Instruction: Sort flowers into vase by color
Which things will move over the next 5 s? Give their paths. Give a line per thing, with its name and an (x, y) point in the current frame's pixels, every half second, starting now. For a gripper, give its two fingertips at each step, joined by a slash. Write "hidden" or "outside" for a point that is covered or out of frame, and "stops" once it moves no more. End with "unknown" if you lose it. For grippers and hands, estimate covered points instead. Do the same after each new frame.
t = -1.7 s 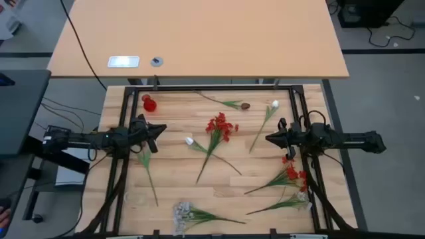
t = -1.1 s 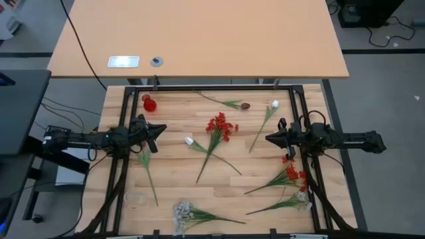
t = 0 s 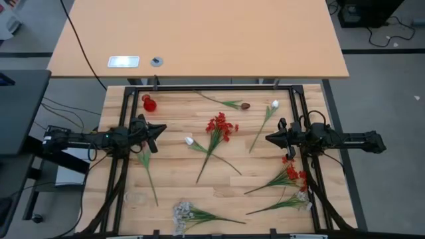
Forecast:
white tulip: (266, 122) (266, 122) (266, 122) (266, 122) (266, 122) (266, 122) (266, 122) (266, 122) (265, 122) (265, 122) (257, 115)
robot's left gripper: (166, 126)/(167, 127) (166, 126)/(167, 127) (166, 126)/(167, 127) (166, 125)/(166, 126) (164, 121)/(165, 122) (169, 133)/(170, 133) (173, 137)/(174, 139) (174, 125)/(175, 129) (175, 119)/(177, 123) (175, 115)/(177, 119) (176, 112)/(178, 116)
robot's right gripper: (265, 138)/(265, 137) (265, 138)/(265, 137) (265, 138)/(265, 137) (269, 122)/(269, 121) (269, 115)/(269, 116) (262, 124)/(262, 124) (262, 131)/(265, 132) (267, 123)/(273, 126) (262, 121)/(267, 123) (265, 122)/(266, 123) (259, 121)/(259, 121)

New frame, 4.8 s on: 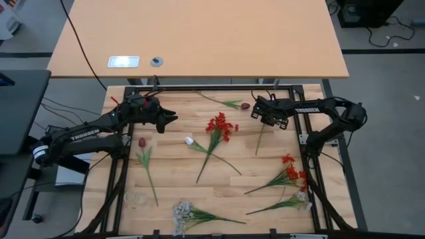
white tulip: (264, 122) (247, 104) (229, 87) (201, 82) (194, 81) (194, 82) (193, 84) (179, 81) (164, 76) (158, 75) (155, 77)
robot's left gripper: (176, 113)/(178, 117) (177, 108)/(179, 112) (182, 106)/(182, 115) (191, 99)/(191, 109) (196, 95)/(197, 101) (199, 99)/(199, 104) (199, 99)/(199, 99) (184, 94)/(184, 94) (168, 89)/(168, 89) (168, 87)/(168, 87) (162, 86)/(162, 86)
robot's right gripper: (264, 124)/(264, 124) (247, 108)/(248, 108) (227, 95)/(227, 95) (201, 92)/(201, 92) (195, 91)/(195, 91) (195, 91)/(195, 91) (195, 93)/(195, 93) (205, 94)/(207, 90) (235, 99)/(235, 98) (252, 111)/(252, 111) (250, 114)/(250, 111)

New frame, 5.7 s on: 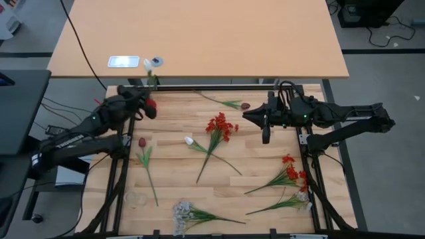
white tulip: (151, 80) (140, 70) (135, 70) (133, 73) (131, 73) stops
robot's left gripper: (151, 89)/(151, 89) (139, 77)/(139, 77) (141, 82)/(142, 82) (133, 83)/(139, 84) (130, 94)/(140, 97) (140, 95)/(144, 101) (163, 86)/(164, 94) (183, 108)/(187, 113) (169, 119)/(175, 122) (168, 120)/(174, 123) (163, 122)/(170, 125)
robot's right gripper: (243, 116)/(243, 114) (242, 117)/(243, 114) (242, 117)/(243, 114) (242, 117)/(243, 114) (242, 117)/(243, 114) (242, 117)/(243, 114) (242, 117)/(243, 114) (237, 119)/(238, 117) (212, 148)/(213, 146) (200, 154)/(202, 148) (202, 154)/(204, 149)

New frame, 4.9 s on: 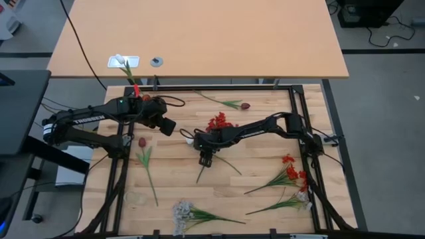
white tulip: (207, 152) (208, 139) (209, 127) (210, 115) (208, 108) (206, 100) (196, 93) (175, 83) (173, 81) (169, 75) (159, 70)
red flower bunch: (216, 137) (222, 134) (227, 132) (231, 130) stops
robot's left gripper: (163, 122)/(170, 125) (162, 123)/(168, 126) (160, 121)/(166, 125) (190, 111)/(193, 118) (206, 108)/(208, 115) (207, 104)/(207, 106) (192, 97)/(192, 97) (176, 91)/(176, 91) (174, 90)/(174, 90) (171, 82)/(171, 82) (182, 82)/(182, 82)
robot's right gripper: (202, 155)/(204, 148) (201, 148)/(201, 147) (203, 123)/(203, 123) (207, 112)/(207, 112) (204, 102)/(204, 101) (205, 101)/(205, 100) (210, 102)/(210, 98) (240, 108)/(240, 105) (255, 117)/(256, 114) stops

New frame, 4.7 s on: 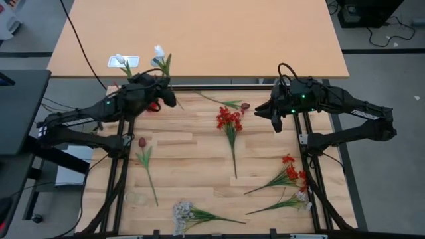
white tulip: (166, 70) (155, 69) (144, 68) (133, 67) (131, 69) (131, 74) (129, 78) (123, 82) (118, 86) stops
robot's left gripper: (170, 78)/(170, 78) (177, 82)/(177, 82) (148, 76)/(148, 76) (134, 72)/(134, 72) (135, 75)/(135, 75) (130, 82)/(135, 83) (126, 87)/(137, 88) (114, 91)/(125, 93) (117, 96)/(127, 98) (139, 101)/(147, 103) (162, 121)/(168, 125)
robot's right gripper: (254, 114)/(255, 111) (254, 115)/(255, 111) (248, 117)/(249, 114) (238, 118)/(239, 115) (239, 112)/(241, 109) (238, 108)/(239, 105) (238, 118)/(240, 116) (248, 124)/(251, 121) (249, 126)/(251, 124) (249, 125)/(252, 123) (252, 138)/(255, 136)

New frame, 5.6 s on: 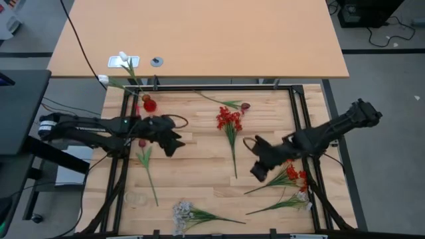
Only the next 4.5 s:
red flower bunch: (286, 177) (286, 177) (286, 177) (286, 177) (286, 177) (286, 179) (286, 181) (282, 181) (265, 176) (248, 172)
small grey-white flower bunch: (290, 203) (290, 203) (290, 203) (290, 203) (290, 203) (289, 204) (288, 205) (287, 205) (282, 203) (277, 200)
robot's left gripper: (182, 137)/(185, 145) (192, 154)/(192, 164) (192, 152)/(194, 159) (190, 148)/(192, 154) (185, 157)/(187, 163) (178, 155)/(181, 162) (176, 155)/(179, 162) (178, 152)/(182, 159) (192, 153)/(195, 162) (211, 145)/(213, 155)
robot's right gripper: (250, 173)/(252, 170) (272, 205)/(272, 201) (278, 201)/(278, 195) (275, 193)/(273, 185) (278, 188)/(277, 178) (275, 188)/(274, 179) (274, 187)/(273, 181) (265, 179)/(265, 179) (249, 161)/(249, 161) (233, 158)/(233, 158)

